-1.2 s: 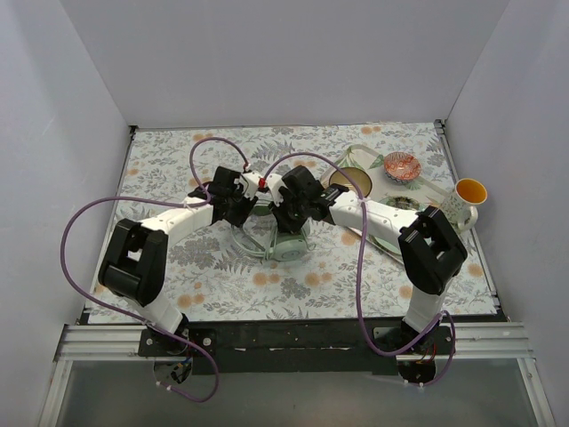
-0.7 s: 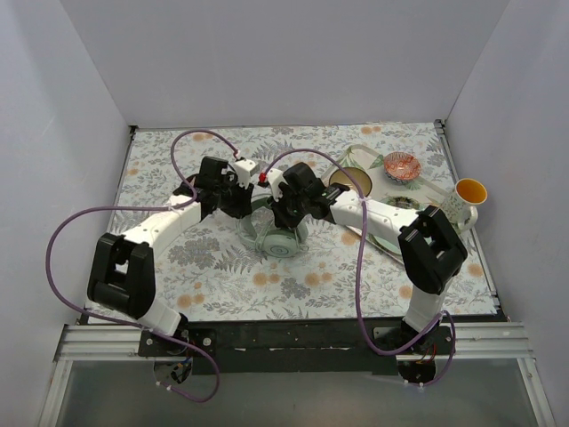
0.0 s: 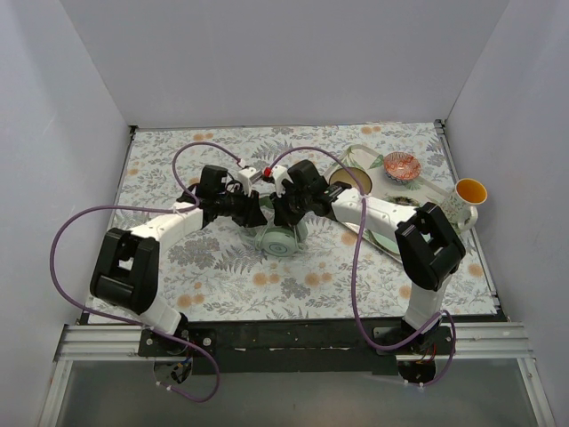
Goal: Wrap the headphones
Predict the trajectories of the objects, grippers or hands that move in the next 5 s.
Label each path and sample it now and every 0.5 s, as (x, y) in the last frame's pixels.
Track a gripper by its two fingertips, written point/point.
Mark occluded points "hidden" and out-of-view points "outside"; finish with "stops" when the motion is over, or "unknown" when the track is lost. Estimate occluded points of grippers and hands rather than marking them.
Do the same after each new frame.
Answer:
robot's left gripper: (265, 221)/(268, 222) (266, 225)/(268, 226) (266, 226)/(268, 227) (265, 225)/(269, 227) (265, 222)/(271, 226) (264, 214)/(276, 221) (255, 202)/(277, 215) (252, 193)/(273, 204) (197, 182)/(226, 189) (149, 194)/(181, 193) (155, 201)/(186, 200)
robot's right gripper: (275, 222)/(276, 222) (273, 223)/(277, 219) (279, 203)/(287, 195) (292, 201)/(301, 193) (291, 201)/(300, 193) (292, 201)/(301, 192) (290, 204)/(298, 195) (291, 205)/(299, 196) (323, 205)/(337, 197) (371, 198)/(401, 194) (377, 196)/(409, 195)

